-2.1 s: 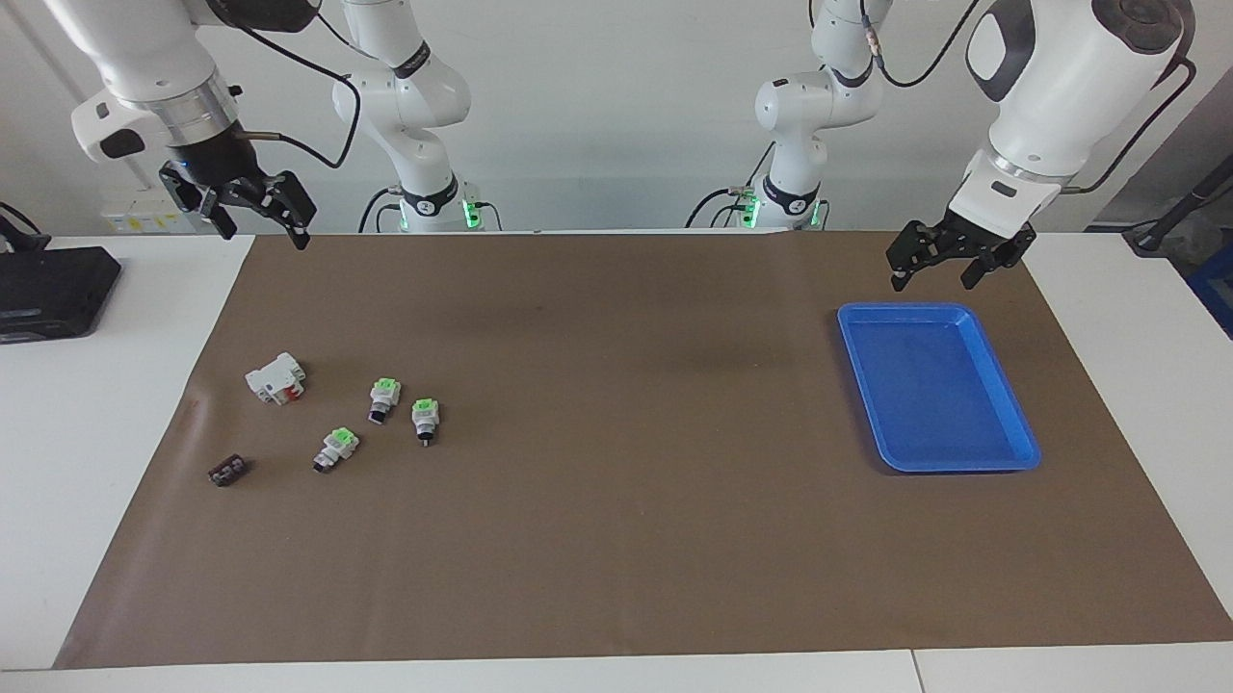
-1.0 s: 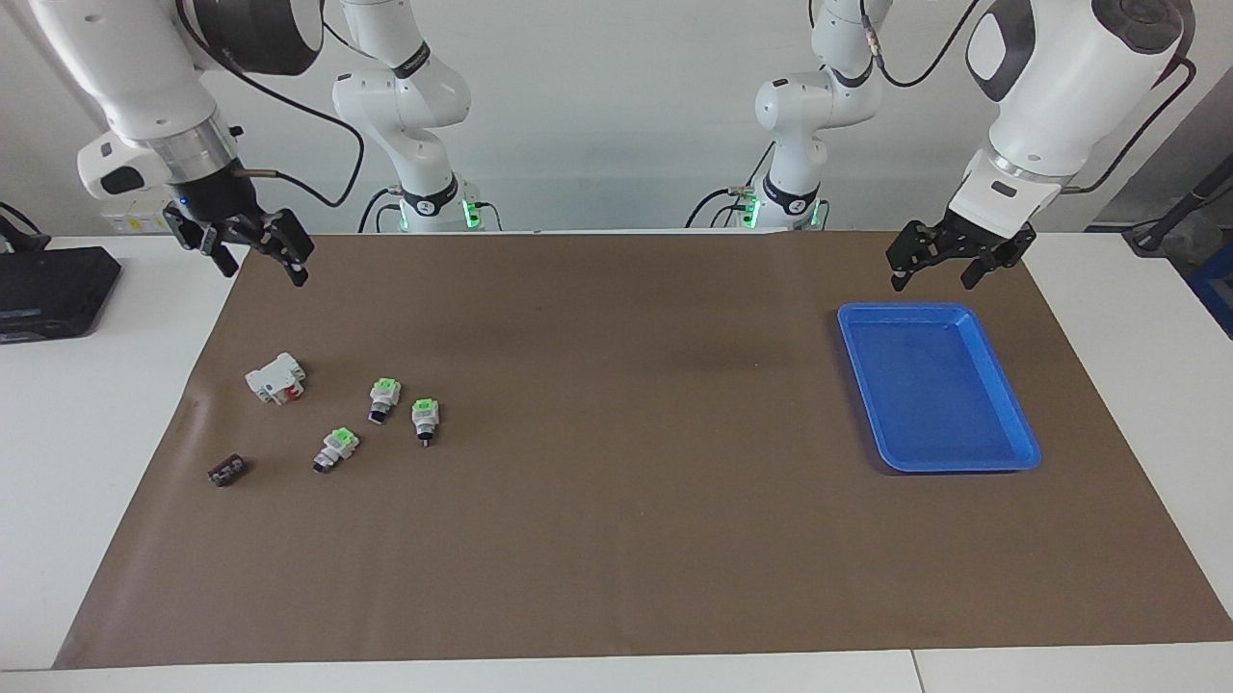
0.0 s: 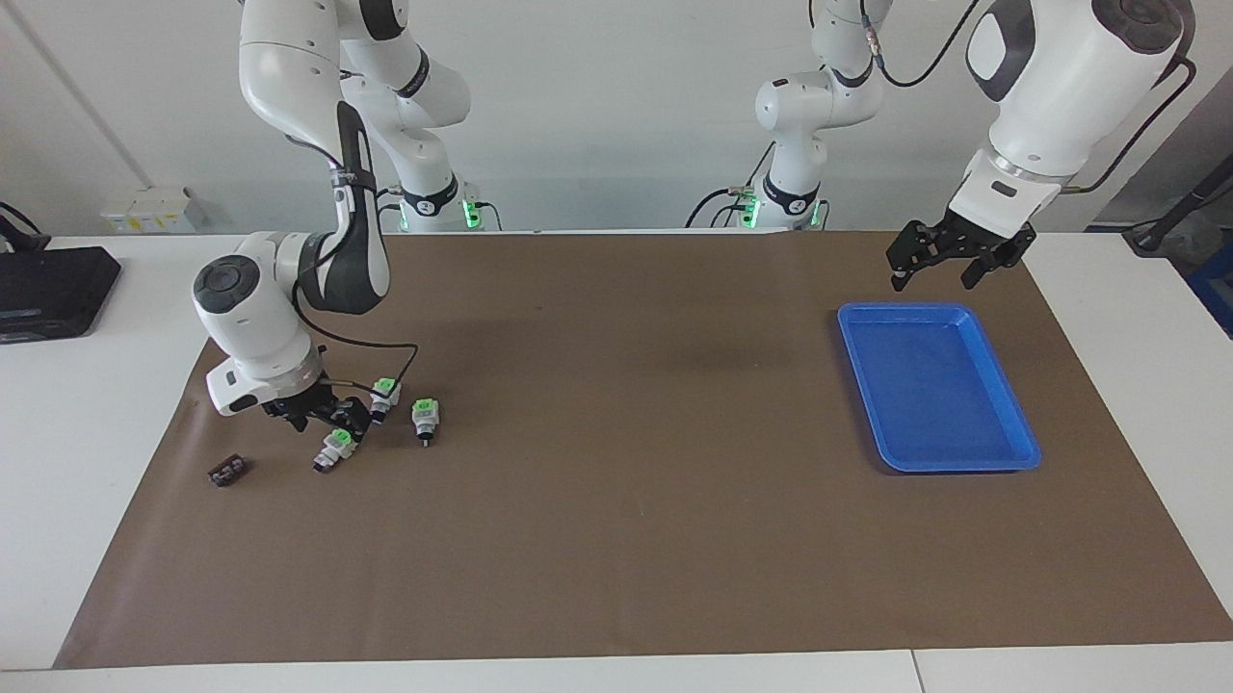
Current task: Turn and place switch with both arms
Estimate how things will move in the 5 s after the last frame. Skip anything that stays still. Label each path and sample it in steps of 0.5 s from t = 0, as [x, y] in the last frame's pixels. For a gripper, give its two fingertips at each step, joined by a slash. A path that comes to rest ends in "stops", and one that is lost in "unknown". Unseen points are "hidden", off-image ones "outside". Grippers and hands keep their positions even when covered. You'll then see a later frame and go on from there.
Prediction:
white rotary switch with green label and black knob: [335, 450] [333, 450] [333, 450] [347, 444] [413, 396] [535, 353] [618, 330] [674, 316] [691, 309] [695, 306] [703, 301]
robot's left gripper: [901, 285]/[966, 283] [901, 285]/[966, 283] [901, 285]/[966, 283] [901, 285]/[966, 283] [901, 285]/[966, 283] [901, 285]/[966, 283] [901, 285]/[966, 282] [868, 278]/[929, 282] [817, 282]/[861, 291] [785, 289]/[811, 295] [750, 298]/[767, 300]
robot's right gripper: [306, 429]/[358, 439] [308, 438]/[358, 448] [315, 443]/[356, 452] [340, 440]/[364, 438] [405, 412]/[424, 393] [541, 366]/[549, 342] [619, 355]/[625, 332] [678, 337]/[684, 316] [689, 331]/[695, 310] [694, 328]/[700, 308] [701, 324]/[707, 304]

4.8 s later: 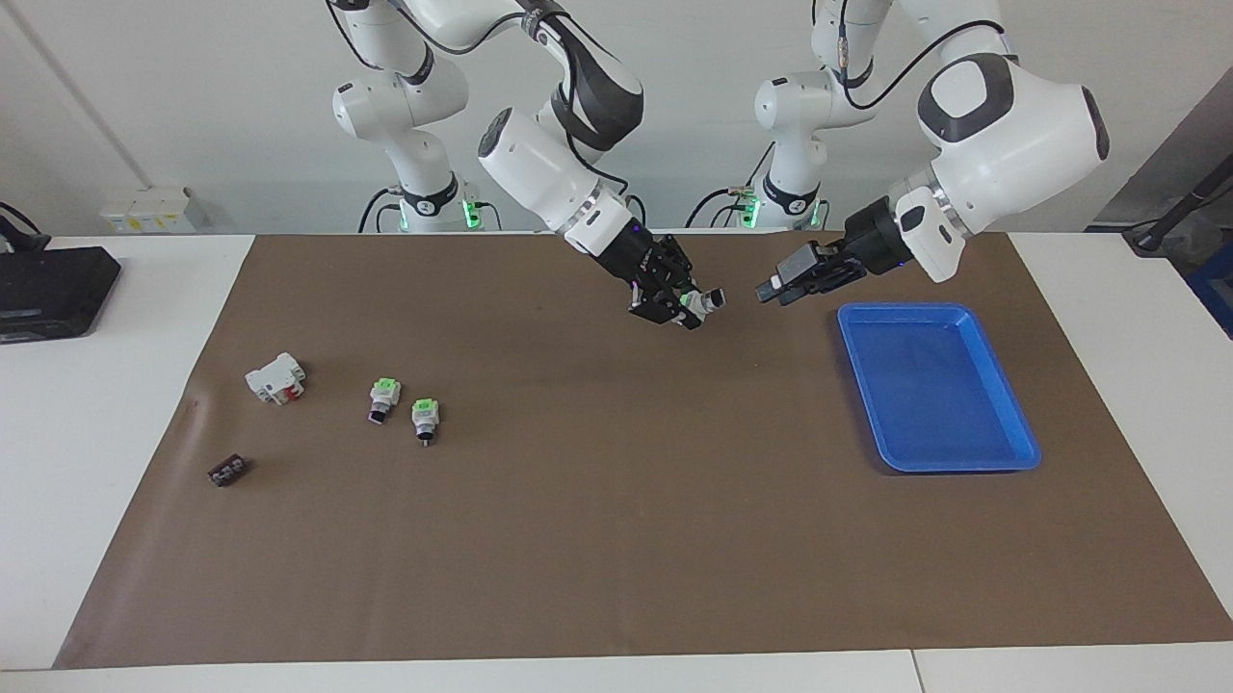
robot's left gripper: [763, 295]/[782, 299] [730, 299]/[746, 301] [724, 298]/[738, 299] [717, 298]/[726, 299] [719, 298]/[722, 298] [718, 298]/[722, 299] [718, 299]/[721, 298] [720, 300]/[722, 296] [723, 301]/[723, 296] stops

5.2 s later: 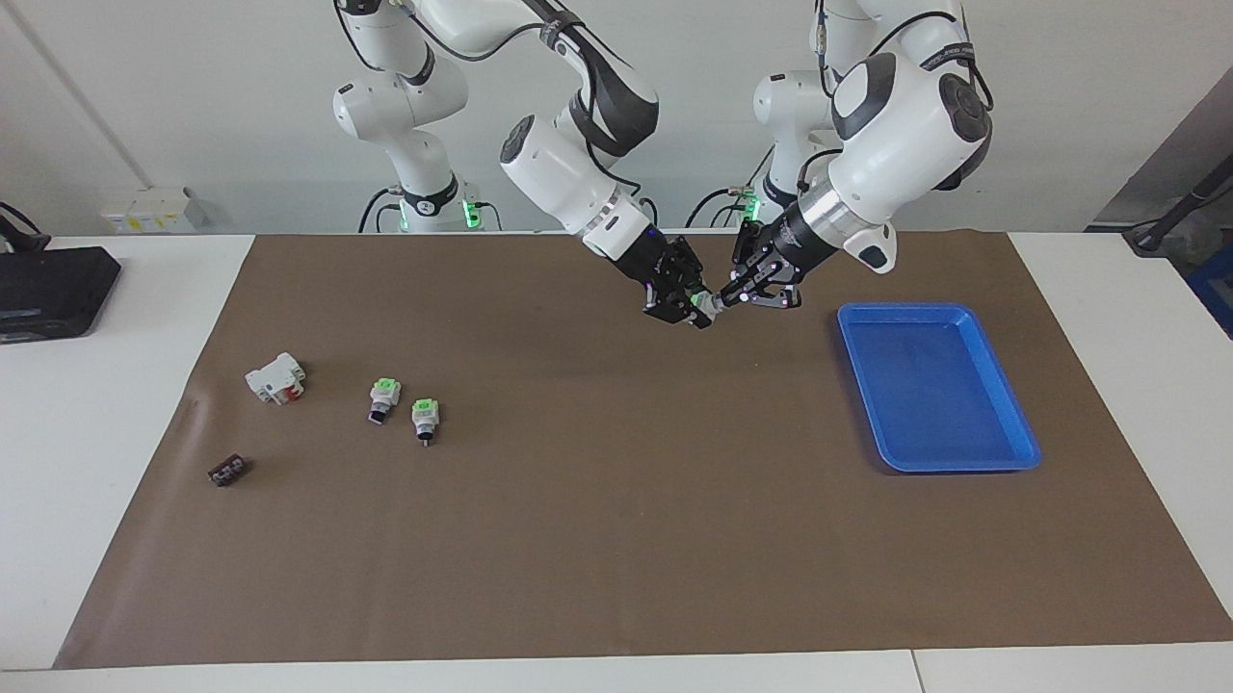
white rotary switch with green label and black knob: [711, 302] [713, 302] [717, 302] [764, 328] [838, 345] [930, 365] [974, 370] [980, 366] [971, 367] stops
robot's left gripper: [731, 302]/[729, 296] [734, 302]/[731, 296] [740, 302]/[736, 297] [781, 317]/[777, 312] [854, 331]/[849, 327] [960, 354]/[955, 350] [999, 360]/[995, 356] [1007, 356]/[1006, 351] [987, 360]/[987, 356] [985, 364]/[988, 349] [993, 366]/[1002, 339]
robot's right gripper: [708, 325]/[713, 306] [710, 325]/[715, 306] [712, 326]/[718, 306] [690, 335]/[709, 290] [622, 380]/[654, 334] [471, 441]/[525, 399] [339, 464]/[406, 431] [293, 456]/[364, 427] [235, 382]/[312, 374] [197, 263]/[269, 273] [213, 245]/[282, 252]

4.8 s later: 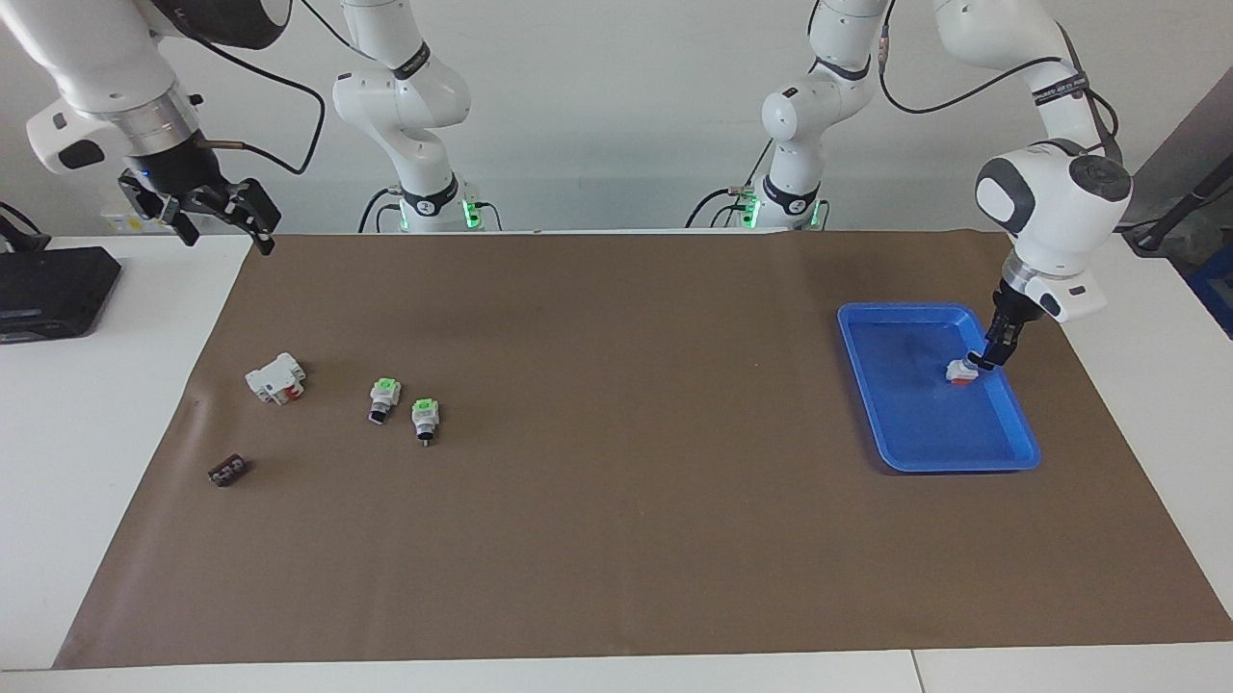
robot's left gripper: [989, 368]/[996, 341] [976, 373]/[990, 346] [894, 364]/[926, 346] [899, 305]/[936, 294] [892, 258]/[932, 253] [891, 262]/[950, 260] [880, 274]/[944, 274] stops
robot's right gripper: [196, 242]/[266, 250] [217, 243]/[286, 249] [235, 241]/[304, 246] stops

